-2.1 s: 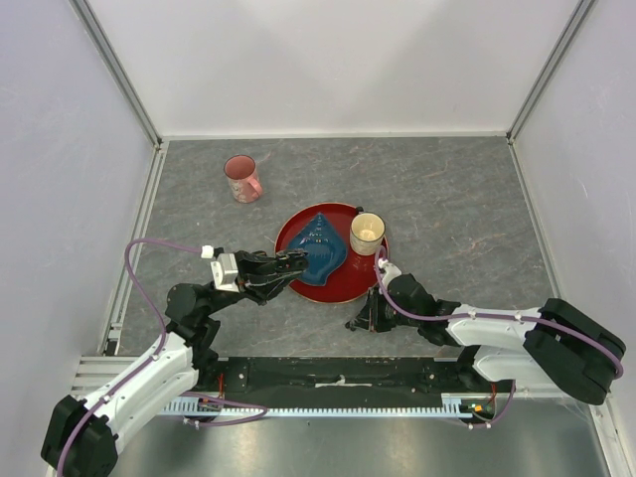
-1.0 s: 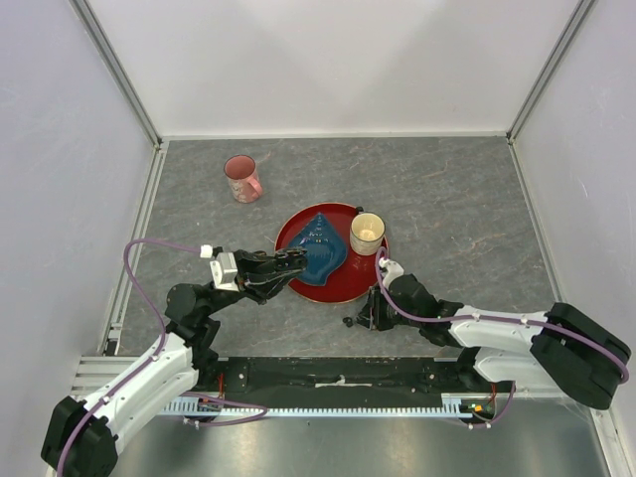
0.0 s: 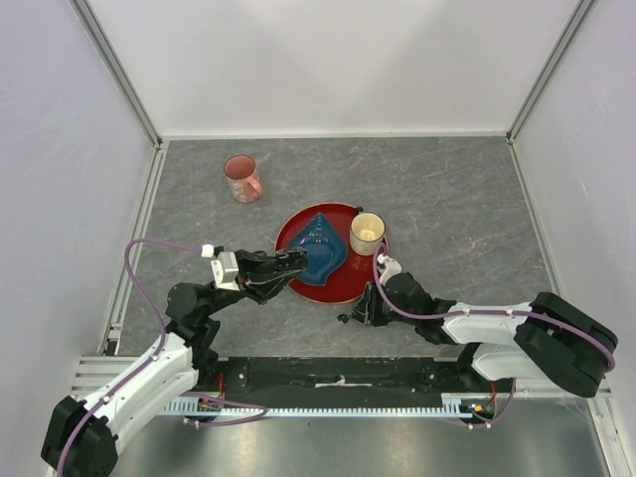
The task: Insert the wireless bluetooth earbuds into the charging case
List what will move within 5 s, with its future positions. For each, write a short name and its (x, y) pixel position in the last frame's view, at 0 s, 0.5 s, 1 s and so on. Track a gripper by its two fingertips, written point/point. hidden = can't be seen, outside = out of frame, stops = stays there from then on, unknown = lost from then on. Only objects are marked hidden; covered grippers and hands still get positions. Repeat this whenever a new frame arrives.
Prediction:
black earbud: (343, 318) (342, 318) (342, 318) (342, 318) (341, 318) (340, 318) (340, 318) (339, 318) (338, 319) (338, 318) (335, 298)
robot's right gripper: (349, 314)/(354, 314) (348, 311)/(353, 310) (344, 311)/(349, 311) (344, 314)/(349, 313) (341, 316)/(346, 314) (340, 313)/(346, 312) (343, 312)/(346, 311) (343, 315)/(348, 314) (338, 319)/(342, 317) (340, 316)/(341, 315) (336, 287)/(336, 286)

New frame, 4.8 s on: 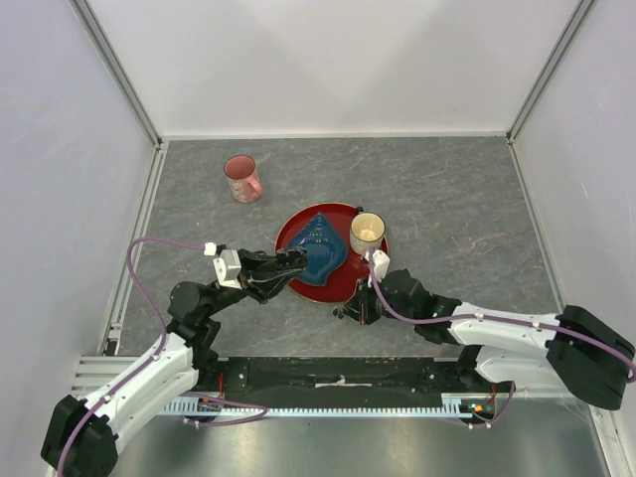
black earbud: (338, 313) (333, 284) (323, 263) (308, 270) (299, 267) (297, 267) (297, 267) (299, 267) hidden hidden hidden
black charging case: (292, 258) (293, 260) (296, 263) (299, 269) stops
robot's left gripper: (299, 260)/(302, 268) (298, 259)/(302, 266) (303, 266)/(306, 274) (311, 271)/(312, 280) (313, 273)/(314, 282) (311, 271)/(312, 280) (311, 271)/(312, 280) stops
robot's right gripper: (340, 309)/(340, 309) (335, 270)/(335, 270) (322, 256)/(322, 256) (308, 269)/(308, 268) (301, 264)/(301, 264) (298, 265)/(298, 265) (298, 267)/(298, 267) (300, 268)/(302, 261) (311, 260)/(316, 249) (321, 234)/(346, 216) (313, 228)/(337, 215)

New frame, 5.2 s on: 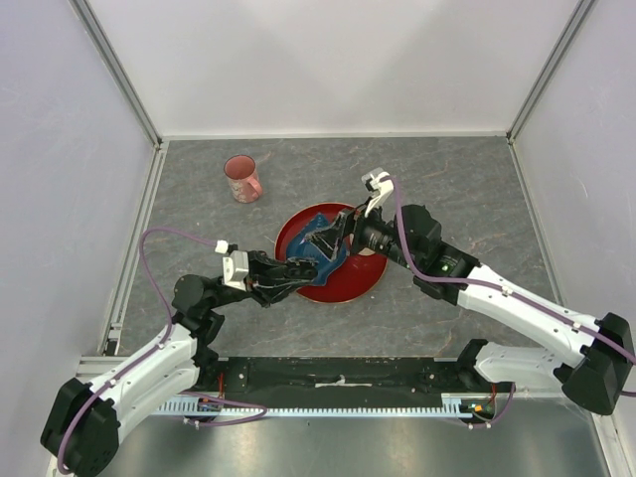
black charging case: (302, 268) (304, 270) (305, 271) (305, 268) (304, 261) (303, 260) (281, 245) (262, 229) (254, 221) (254, 225) (253, 231)
robot's left gripper: (308, 270)/(310, 279) (310, 271)/(311, 280) (311, 270)/(312, 279) (310, 270)/(312, 277) (310, 260)/(313, 267) (310, 261)/(313, 267) (267, 234)/(272, 235) (265, 229)/(269, 228) (256, 224)/(260, 223) (260, 231)/(263, 229) (258, 234)/(262, 231)
robot's right gripper: (308, 234)/(332, 219) (304, 245)/(326, 230) (302, 256)/(322, 239) (302, 256)/(324, 244) (313, 243)/(340, 236) (307, 247)/(332, 240) (336, 244)/(364, 244) (336, 251)/(364, 251) (335, 255)/(362, 255) (332, 259)/(358, 258) (331, 260)/(357, 259)

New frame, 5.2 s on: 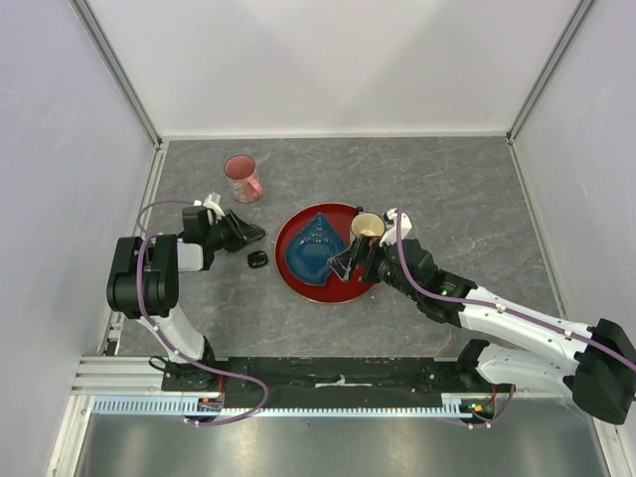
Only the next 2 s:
robot's left gripper: (258, 235)/(262, 232) (258, 238)/(262, 233) (244, 239)/(255, 231) (209, 225)/(230, 211) (202, 226)/(224, 210)
robot's right gripper: (330, 260)/(356, 259) (328, 260)/(354, 259) (331, 258)/(357, 257) (379, 233)/(407, 239) (463, 232)/(486, 253)

